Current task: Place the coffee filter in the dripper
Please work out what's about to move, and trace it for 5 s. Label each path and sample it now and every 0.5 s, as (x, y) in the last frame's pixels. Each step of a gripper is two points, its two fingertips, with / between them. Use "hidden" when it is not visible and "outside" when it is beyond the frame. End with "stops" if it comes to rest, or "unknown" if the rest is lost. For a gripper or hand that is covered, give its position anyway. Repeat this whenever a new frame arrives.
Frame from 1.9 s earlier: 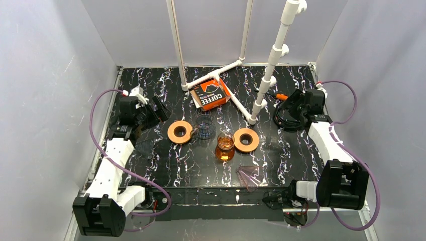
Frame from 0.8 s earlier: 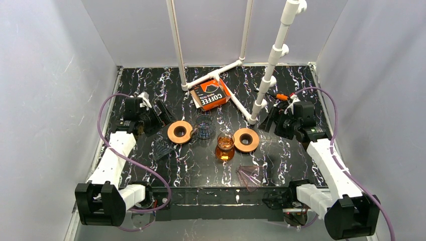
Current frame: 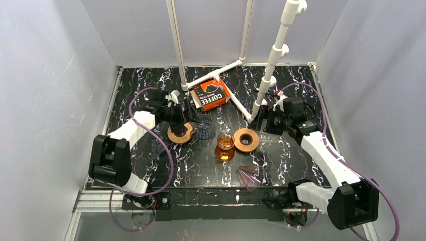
wooden ring holder: (180, 132) (180, 133) (180, 133) (180, 133) (181, 132) (182, 132) (185, 127) (193, 124) (208, 131) (211, 132) (213, 132)
gray ribbed glass dripper: (158, 147) (151, 147) (149, 147) (154, 148) (158, 149) (161, 150) (159, 148) (154, 146) stops
robot's left gripper: (187, 129)/(201, 121) (205, 131)/(217, 125) (177, 125)/(195, 122) (162, 132)/(180, 126) (167, 137)/(181, 131) (171, 137)/(177, 134) (172, 130)/(178, 127) (184, 125)/(190, 124) (198, 130)/(205, 130) (201, 132)/(208, 132) (203, 131)/(209, 131)
robot's right gripper: (249, 126)/(263, 129) (249, 127)/(263, 131) (249, 128)/(263, 131) (248, 128)/(263, 131) (232, 130)/(247, 128) (231, 129)/(247, 127) (230, 129)/(245, 127) (220, 126)/(233, 126) (217, 122)/(226, 123) (219, 122)/(221, 123) (218, 125)/(219, 125)

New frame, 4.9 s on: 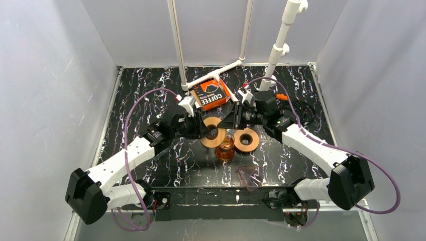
wooden ring holder: (212, 132) (215, 133) (218, 133) (223, 128) (221, 126) (215, 125) (214, 123) (214, 122) (214, 122) (212, 125) (210, 128)
robot's left gripper: (203, 131)/(209, 131) (202, 131)/(210, 131) (200, 129)/(215, 129) (188, 123)/(204, 122) (193, 127)/(204, 126) (203, 124)/(207, 125) (208, 124)/(208, 125) (209, 124)/(209, 125) (207, 126)/(207, 126) (205, 129)/(205, 129) (203, 131)/(203, 131)
robot's right gripper: (218, 125)/(219, 125) (219, 125)/(220, 125) (223, 126)/(225, 126) (230, 121)/(231, 121) (229, 121)/(230, 121) (222, 119)/(223, 119) (222, 116)/(222, 115) (222, 115)/(223, 114) (222, 114)/(223, 114) (222, 114)/(229, 113) (226, 119)/(239, 119)

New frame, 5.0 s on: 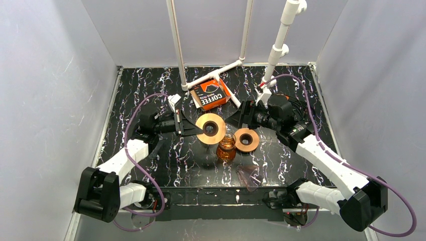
wooden ring holder: (210, 128) (200, 128) (192, 127) (196, 121) (206, 117) (210, 117) (210, 118) (207, 117) stops
robot's left gripper: (203, 131)/(203, 131) (193, 123)/(194, 123) (185, 132)/(186, 131) (191, 126)/(192, 125) (200, 120)/(201, 118) (206, 119)/(207, 118) (205, 121)/(206, 120) (200, 119)/(201, 118) (202, 120)/(203, 118) (202, 122)/(204, 120) (200, 125)/(205, 120)
robot's right gripper: (226, 119)/(239, 119) (232, 114)/(247, 116) (231, 122)/(246, 125) (236, 123)/(250, 125) (234, 126)/(249, 128) stops

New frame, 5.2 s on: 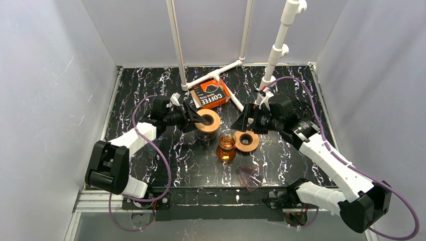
robot's left gripper: (200, 126)/(205, 120) (192, 128)/(200, 122) (174, 125)/(188, 120) (141, 139)/(162, 130) (141, 148)/(161, 137) (145, 148)/(163, 137) (144, 148)/(160, 135) (141, 147)/(157, 134) (140, 152)/(154, 138) (143, 156)/(154, 144) (152, 150)/(157, 145)

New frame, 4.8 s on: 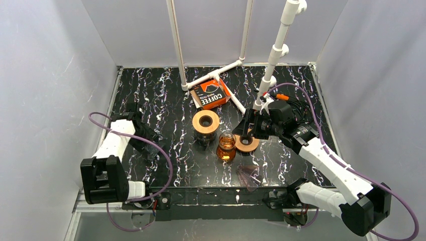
gray ribbed glass dripper: (155, 146) (162, 141) (166, 137) (172, 132) (184, 127) (194, 122) (197, 115) (200, 114) (202, 114) (205, 117) (206, 118)
robot's left gripper: (149, 152)/(156, 144) (156, 146)/(156, 145) (160, 144)/(161, 143) (170, 137)/(171, 136) (182, 131)/(183, 131) (186, 127)/(187, 126) (189, 118)/(190, 118) (193, 118)/(194, 118) (195, 118)/(196, 117) (194, 122)/(198, 119) (190, 121)/(199, 116)

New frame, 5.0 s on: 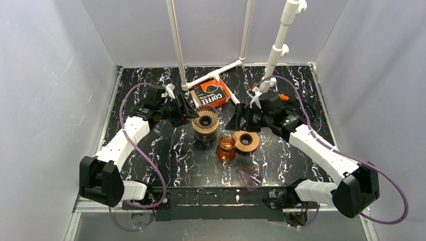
white pipe frame: (236, 62) (239, 62) (240, 62) (239, 62) (238, 61) (237, 61) (244, 61) (259, 61) (264, 61) stops
robot's left gripper: (190, 122)/(198, 116) (189, 120)/(197, 115) (191, 118)/(198, 114) (193, 117)/(198, 113) (194, 117)/(197, 114) (191, 118)/(201, 110) (186, 114)/(199, 106) (184, 116)/(197, 109) (182, 117)/(196, 110) (182, 117)/(196, 110) (181, 103)/(194, 99)
robot's right gripper: (226, 127)/(240, 128) (214, 118)/(227, 118) (209, 112)/(219, 113) (211, 111)/(215, 112) (211, 112)/(215, 112) (211, 113)/(220, 114) (219, 108)/(233, 107) (237, 102)/(252, 103) (235, 105)/(249, 105) (226, 106)/(240, 105) (224, 105)/(238, 104)

